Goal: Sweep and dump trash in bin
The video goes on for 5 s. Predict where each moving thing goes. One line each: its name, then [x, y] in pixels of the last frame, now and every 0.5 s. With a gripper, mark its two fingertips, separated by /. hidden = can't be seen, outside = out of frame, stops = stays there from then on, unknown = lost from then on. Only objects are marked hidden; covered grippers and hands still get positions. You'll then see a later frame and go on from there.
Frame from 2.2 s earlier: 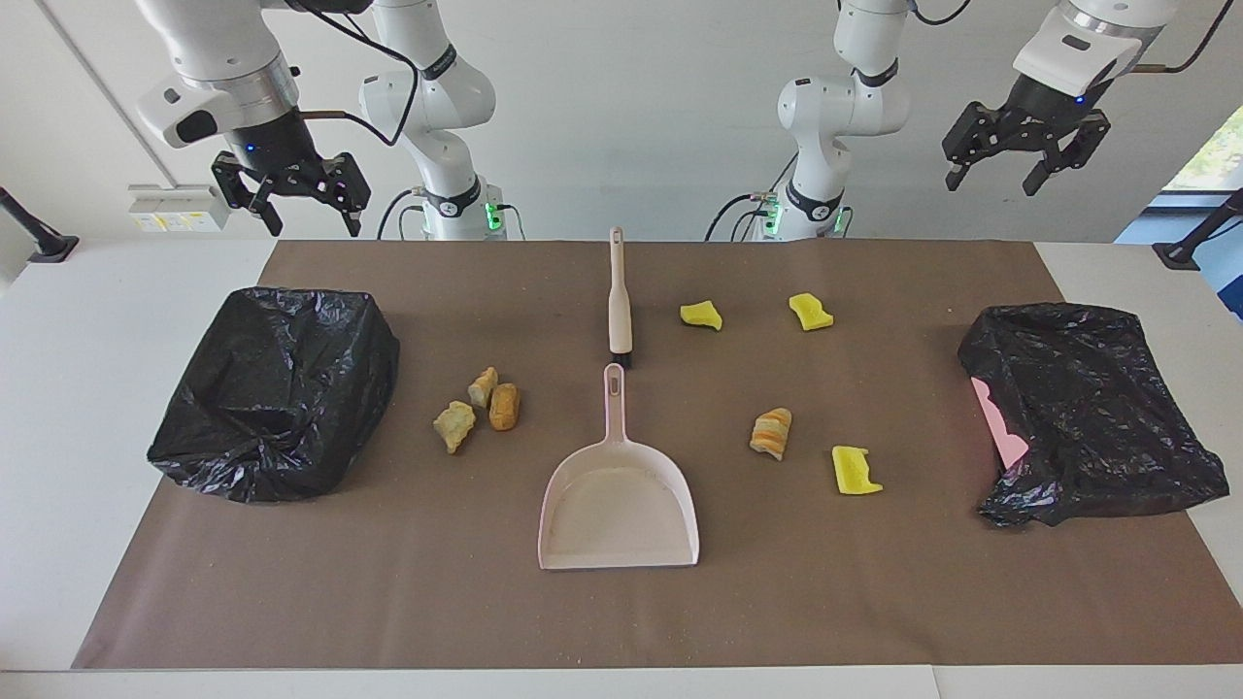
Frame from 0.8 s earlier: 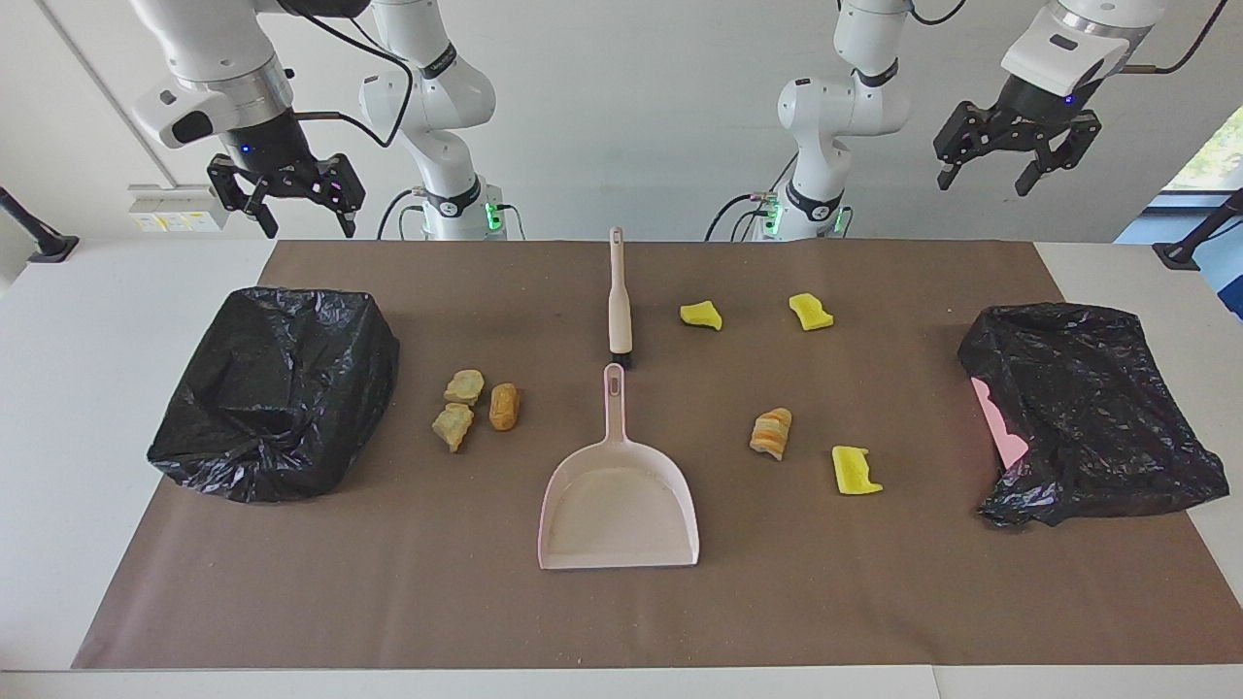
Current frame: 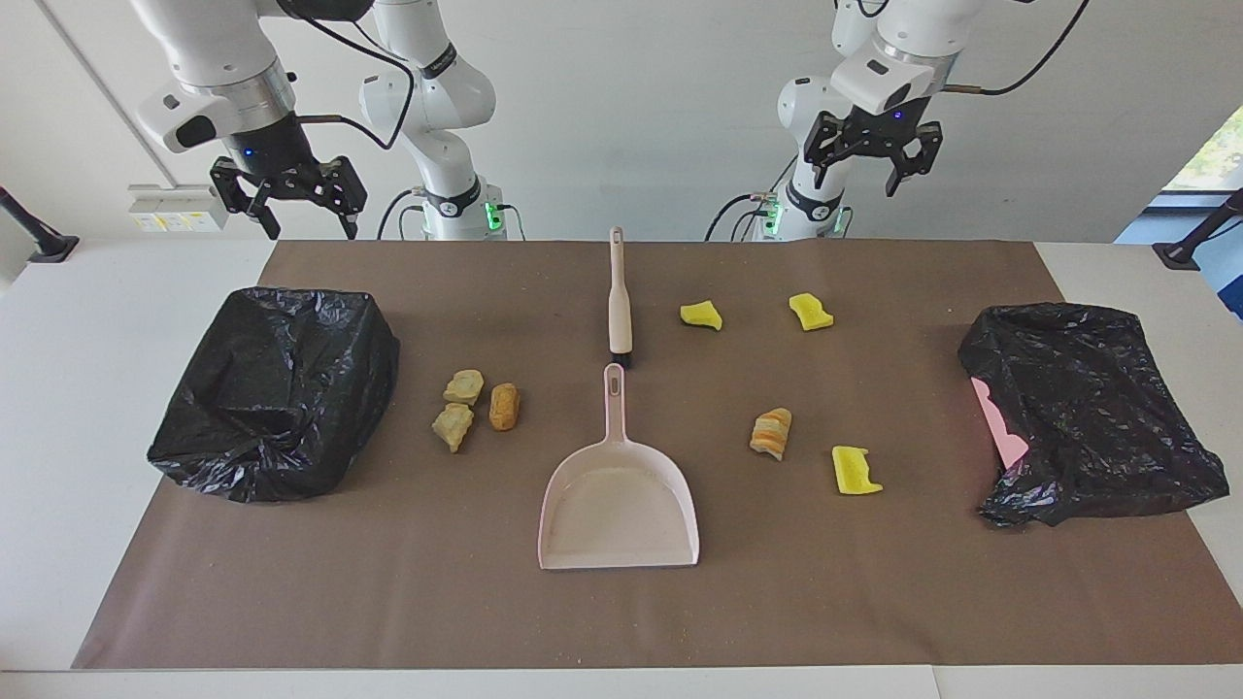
beige hand brush: [620, 301] [620, 301] [620, 301] [620, 301] [620, 301] [620, 303] [629, 293] [649, 278] [683, 283] [735, 317] [789, 346]
small yellow sponge piece: [701, 315] [701, 315] [701, 315] [701, 315] [701, 315] [701, 315] [701, 315] [701, 315] [709, 317] [748, 343] [792, 377]
robot's left gripper: [822, 185]/[889, 191] [713, 197]/[771, 203] [629, 221]/[679, 224] [599, 254]/[645, 255] [600, 264]/[641, 265] [610, 262]/[628, 263] [635, 246]/[647, 248] [681, 229]/[691, 236] [720, 232]/[730, 238] [760, 272]/[771, 279] [817, 305]/[830, 310]
robot's right gripper: [279, 235]/[351, 235] [281, 237]/[352, 236] [282, 237]/[353, 237] [282, 237]/[353, 237] [282, 237]/[353, 237] [282, 237]/[353, 237] [282, 237]/[353, 237] [322, 270]/[392, 268] [473, 350]/[535, 351] [559, 395]/[616, 398] [586, 409]/[640, 412]

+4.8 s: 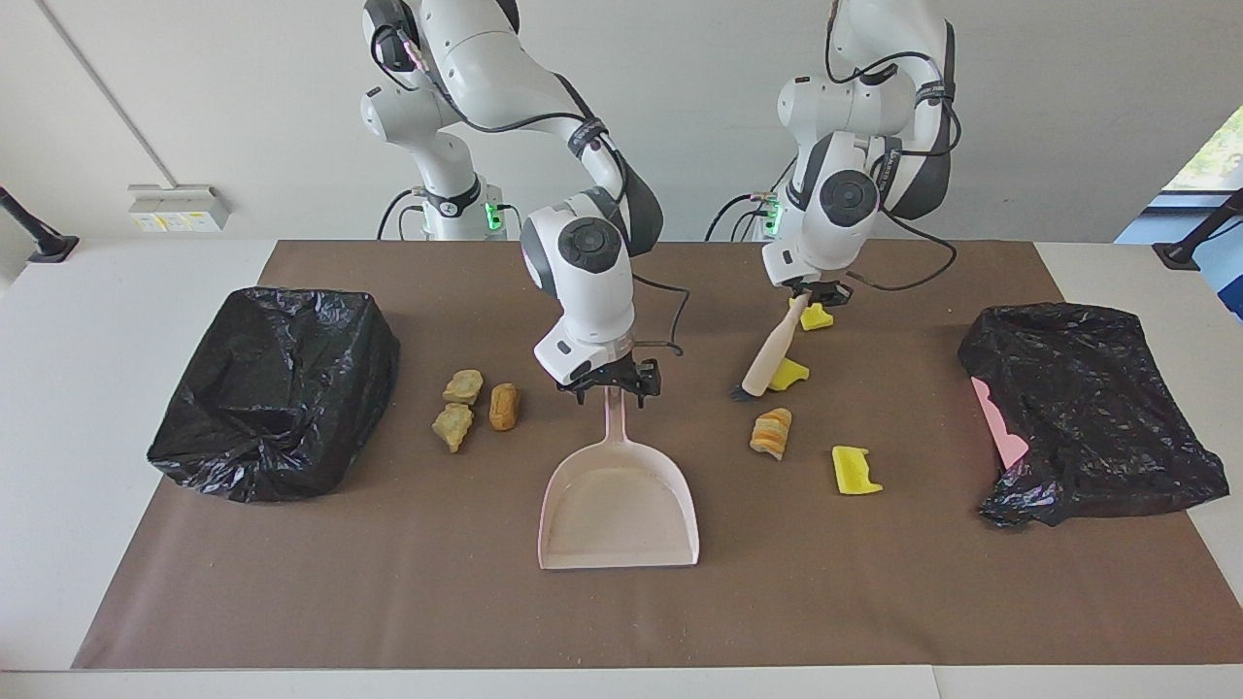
beige hand brush: [773, 348] [813, 344] [855, 316] [840, 280] [819, 269] [804, 290] [806, 322] [806, 340] [806, 344] [797, 349] [734, 357]
pink dustpan: [618, 493] [618, 493] [618, 493] [618, 493] [603, 500] [632, 489] [629, 443] [629, 417] [649, 411] [666, 406] [665, 405]
small yellow sponge piece: [787, 375] [800, 380] [800, 381] [800, 381] [800, 381] [800, 381] [800, 387] [800, 406] [796, 406] [784, 408] [721, 425]
yellow sponge piece: [810, 311] [810, 311] [810, 311] [810, 311] [810, 311] [806, 322] [796, 356] [792, 375] [787, 375] [774, 375] [711, 380]
striped croissant piece: [771, 433] [777, 441] [777, 441] [777, 441] [777, 441] [777, 441] [777, 441] [779, 441] [778, 442] [774, 445] [757, 462]
robot's left gripper: [797, 298]/[809, 304] [830, 286]/[844, 291] [831, 256]/[845, 253] [795, 239]/[805, 231] [765, 240]/[773, 230] [751, 268]/[757, 259] [754, 308]/[760, 298] [765, 305]/[774, 297] [796, 296]/[807, 291] [773, 302]/[785, 300] [708, 297]/[721, 297]
robot's right gripper: [584, 401]/[638, 404] [584, 412]/[638, 415] [599, 405]/[651, 407] [601, 413]/[635, 414] [598, 421]/[617, 421] [584, 421]/[602, 414] [546, 396]/[557, 382] [553, 393]/[559, 377] [573, 388]/[578, 373] [592, 389]/[596, 375] [592, 389]/[597, 374]

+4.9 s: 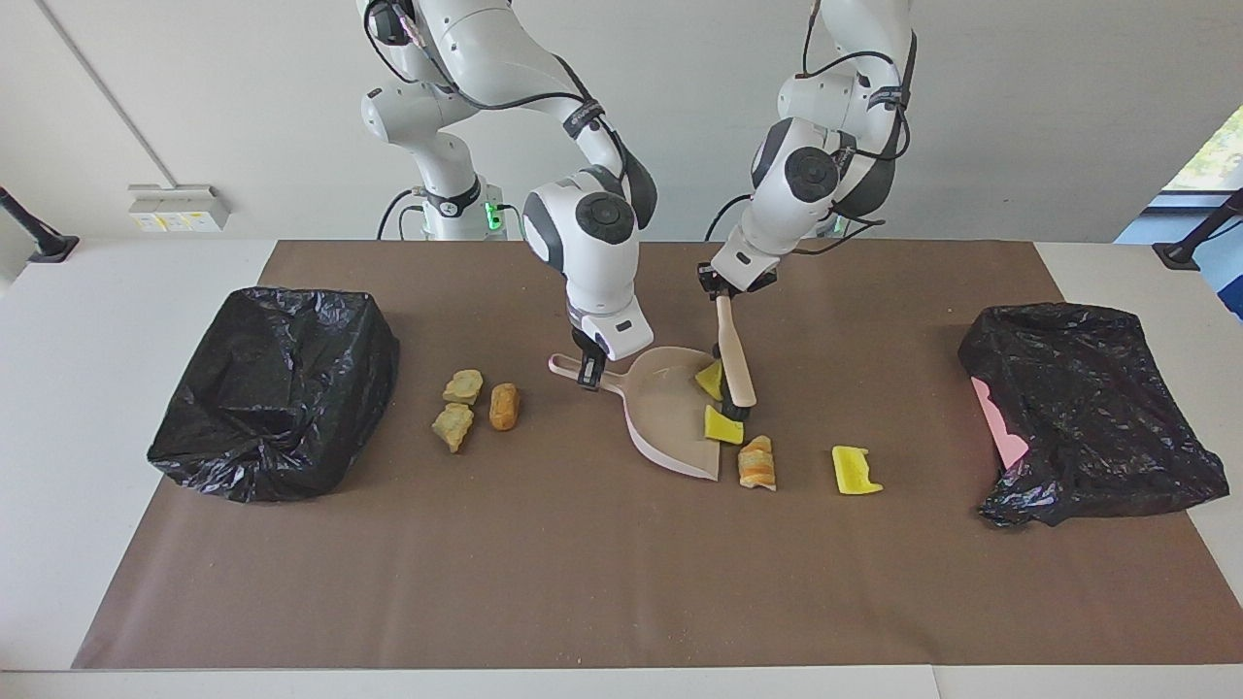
beige hand brush: [732, 355] [752, 366] [794, 386] [879, 440] [879, 460] [793, 425] [744, 398] [762, 388] [791, 379] [786, 359] [781, 351]
small yellow sponge piece: [723, 425] [711, 427] [703, 429] [703, 429] [702, 428] [686, 416] [662, 401] [651, 394] stops
yellow sponge piece: [713, 381] [695, 378] [682, 377] [682, 377] [682, 377] [683, 375] [681, 366] stops
notched yellow sponge piece: [855, 470] [855, 470] [855, 470] [855, 470] [839, 461] [762, 413] [724, 376] stops
striped croissant piece: [757, 462] [757, 462] [757, 462] [757, 462] [755, 461] [724, 441] [692, 412] [679, 398] stops
robot's left gripper: [713, 299]/[726, 299] [690, 297]/[703, 298] [772, 322]/[787, 323] [890, 372]/[905, 374] [888, 394]/[903, 399] [806, 369]/[820, 375] [750, 331]/[762, 336] [757, 331]/[771, 332] [762, 321]/[775, 317] [746, 309]/[758, 304] [742, 302]/[754, 297]

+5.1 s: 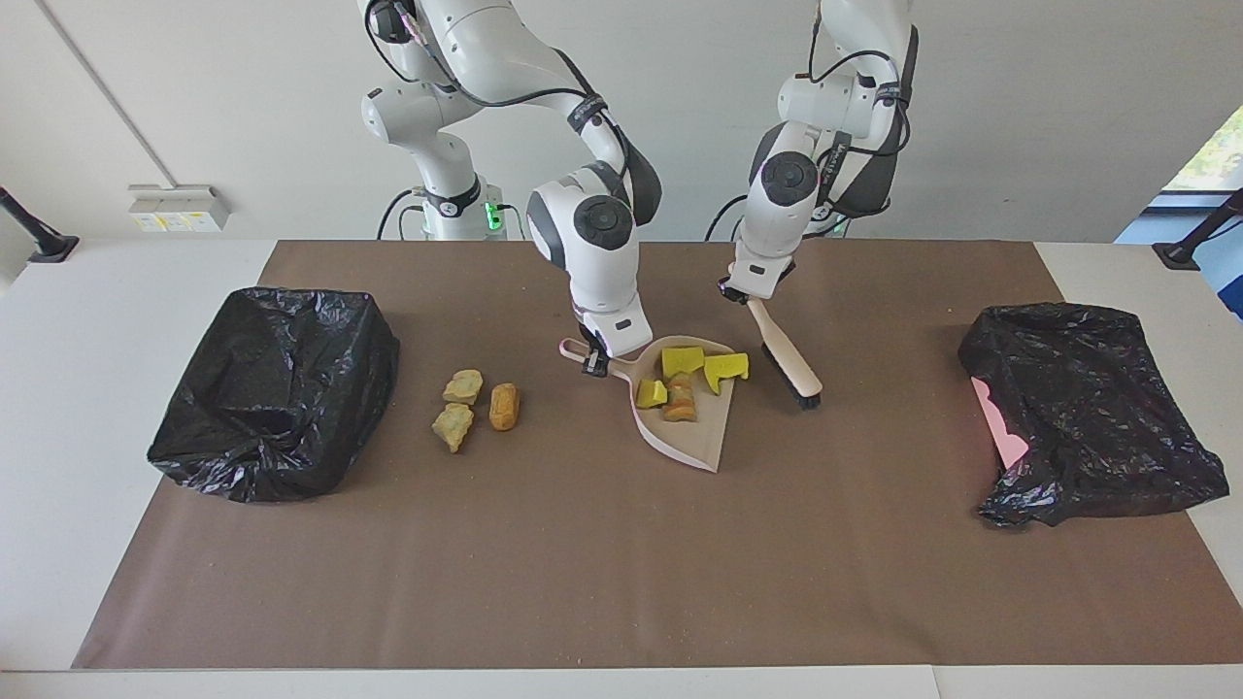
beige hand brush: [781, 349] [781, 349] [754, 340] [691, 308] [654, 280] [652, 276] stops
pink dustpan: [672, 396] [672, 396] [612, 389] [504, 372] [370, 353] [281, 342] [218, 339] [198, 344] [175, 347] [151, 325] [182, 288]
small yellow sponge piece: [651, 394] [651, 394] [589, 385] [477, 368] [338, 353] [249, 343] [192, 342] [203, 357] [225, 370] [229, 364] [251, 357]
yellow sponge piece: [682, 361] [682, 361] [631, 350] [528, 329] [393, 312] [297, 304] [233, 307] [235, 319] [243, 333] [252, 338] [252, 341]
notched yellow sponge piece: [724, 369] [724, 369] [677, 361] [570, 344] [426, 332] [337, 327] [282, 330] [294, 351] [301, 359] stops
striped croissant piece: [680, 398] [680, 398] [621, 391] [510, 376] [372, 362] [283, 352] [227, 352] [240, 364] [257, 376] [249, 377] [246, 381]
robot's left gripper: [742, 302]/[754, 297] [741, 302]/[753, 297] [728, 298]/[740, 293] [655, 261]/[667, 259] [633, 231]/[644, 230] [631, 230]/[654, 229] [642, 268]/[691, 268] [726, 285]/[784, 288] [781, 282]/[844, 286] [908, 271]/[977, 275] [999, 217]/[1076, 227]
robot's right gripper: [601, 374]/[607, 359] [600, 374]/[606, 360] [533, 357]/[542, 342] [429, 345]/[441, 328] [250, 323]/[263, 305] [129, 301]/[142, 285] [113, 327]/[121, 309] [98, 338]/[103, 319] [70, 339]/[71, 319] [44, 314]/[44, 293] [56, 240]/[60, 220]

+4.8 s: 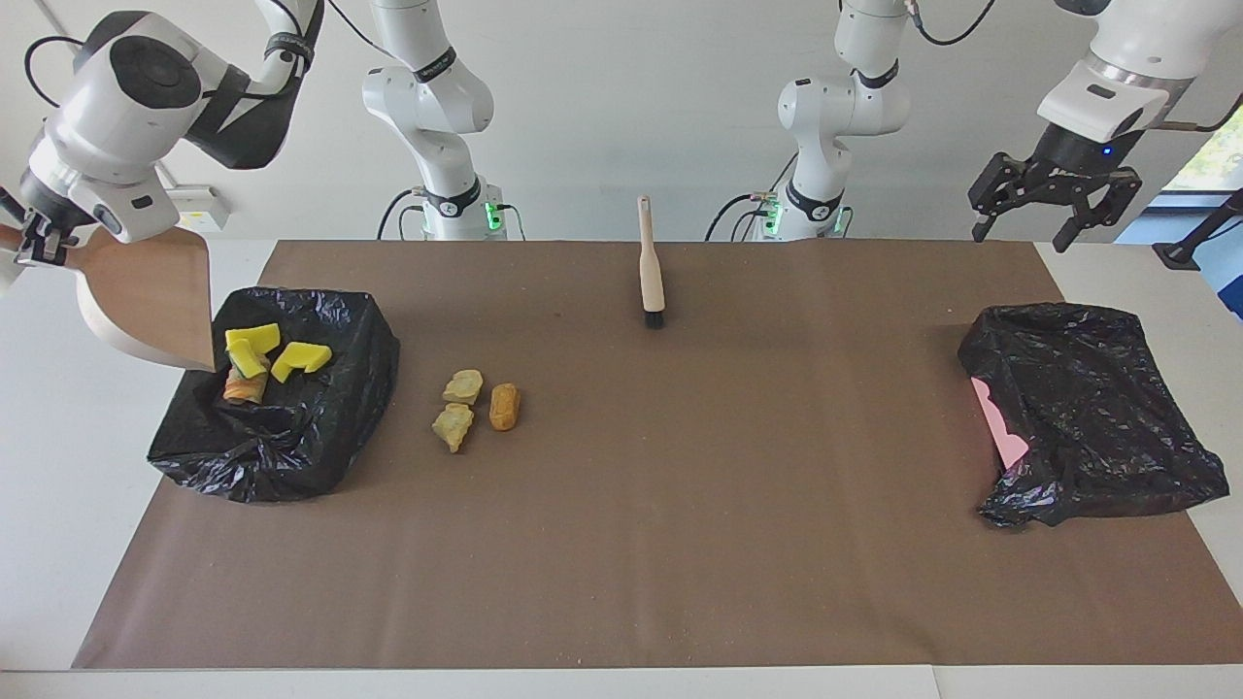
pink dustpan: [140, 295] [245, 278] [374, 321] [480, 377] [555, 432] [621, 468] [659, 481] stops
robot's left gripper: [980, 239]/[1055, 247] [984, 203]/[1061, 215] [972, 189]/[1048, 202] [963, 181]/[1036, 192] [963, 181]/[1035, 190] [964, 182]/[1036, 190] [971, 183]/[1045, 189] [970, 183]/[1044, 189] [964, 184]/[1038, 190] [934, 216]/[1010, 225] [821, 295]/[891, 307]
robot's right gripper: [24, 263]/[28, 242] [149, 244]/[155, 225] [277, 274]/[288, 259] [405, 306]/[422, 296] [525, 356]/[544, 352] [607, 392]/[626, 390] [647, 401]/[666, 401] [652, 410]/[676, 410] [606, 377]/[664, 377] [601, 278]/[656, 277] [612, 246]/[659, 245]

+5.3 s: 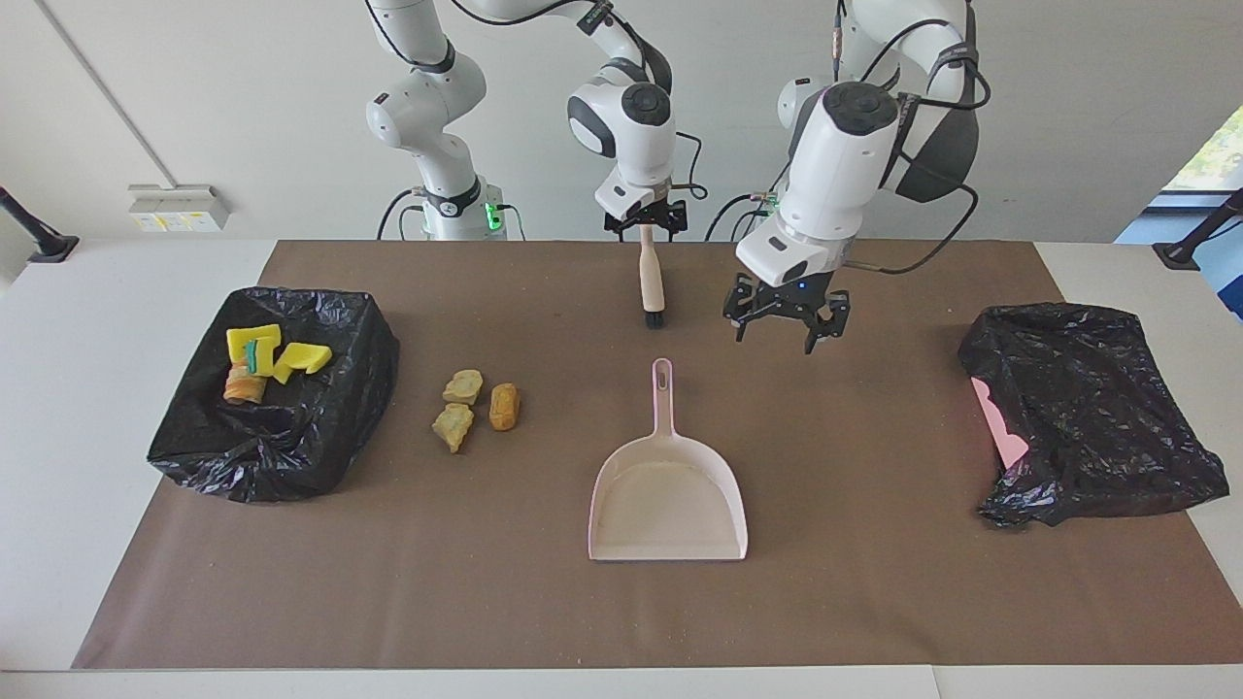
beige hand brush: [651, 268] [651, 268] [649, 268] [647, 268] [620, 272] [557, 277] [453, 328] [428, 362] [429, 386] [493, 380] [544, 375]
pink dustpan: [666, 487] [666, 487] [666, 487] [666, 487] [668, 487] [673, 482] [683, 459] [670, 430] [653, 402] [652, 387] [653, 377]
pale bread chunk: [464, 386] [464, 386] [464, 386] [464, 386] [464, 386] [464, 386] [464, 386] [464, 386] [464, 386] [518, 377] [565, 369]
pointed pale bread chunk: [453, 425] [453, 425] [453, 425] [453, 425] [453, 425] [453, 425] [453, 425] [453, 425] [456, 425] [516, 416] [567, 408]
golden brown bread roll: [505, 406] [505, 406] [505, 406] [505, 406] [505, 406] [505, 406] [505, 406] [505, 406] [505, 406] [552, 401] [592, 396]
robot's left gripper: [744, 338]/[807, 349] [667, 382]/[724, 389] [654, 412]/[708, 413] [643, 419]/[697, 420] [655, 426]/[679, 427] [670, 418]/[688, 420] [713, 394]/[729, 402] [724, 387]/[735, 400] [709, 365]/[716, 379] [707, 355]/[713, 368] [706, 347]/[713, 361]
robot's right gripper: [623, 239]/[668, 239] [625, 235]/[669, 235] [638, 239]/[655, 239] [641, 241]/[653, 241] [615, 234]/[627, 234] [553, 230]/[566, 230] [450, 276]/[465, 276] [405, 325]/[421, 325] [422, 333]/[436, 334] [468, 333]/[482, 332] [564, 321]/[577, 319]

